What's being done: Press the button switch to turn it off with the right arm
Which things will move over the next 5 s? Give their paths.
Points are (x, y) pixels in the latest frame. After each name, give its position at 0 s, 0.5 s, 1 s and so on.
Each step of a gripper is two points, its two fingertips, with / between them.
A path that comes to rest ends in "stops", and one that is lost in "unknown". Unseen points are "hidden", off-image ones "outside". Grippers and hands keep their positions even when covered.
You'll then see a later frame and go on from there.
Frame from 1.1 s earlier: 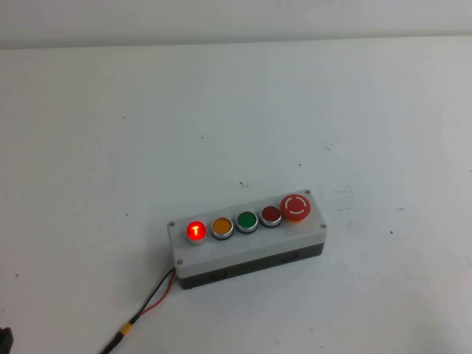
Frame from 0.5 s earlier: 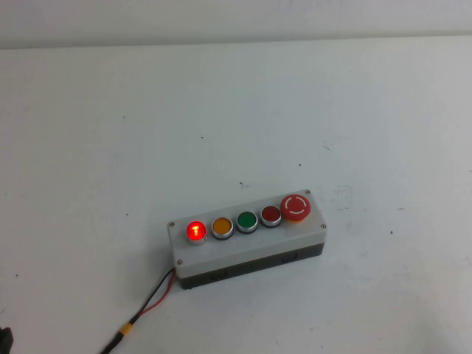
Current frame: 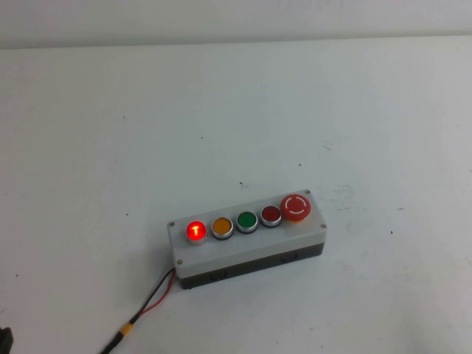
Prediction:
robot's right gripper: outside outside outside (390, 221)/(390, 221) (222, 221)/(222, 221) (198, 223)/(198, 223) (197, 225)/(197, 225) (198, 222)/(198, 222) (231, 144)/(231, 144) (428, 263)/(428, 263) (469, 282)/(469, 282)

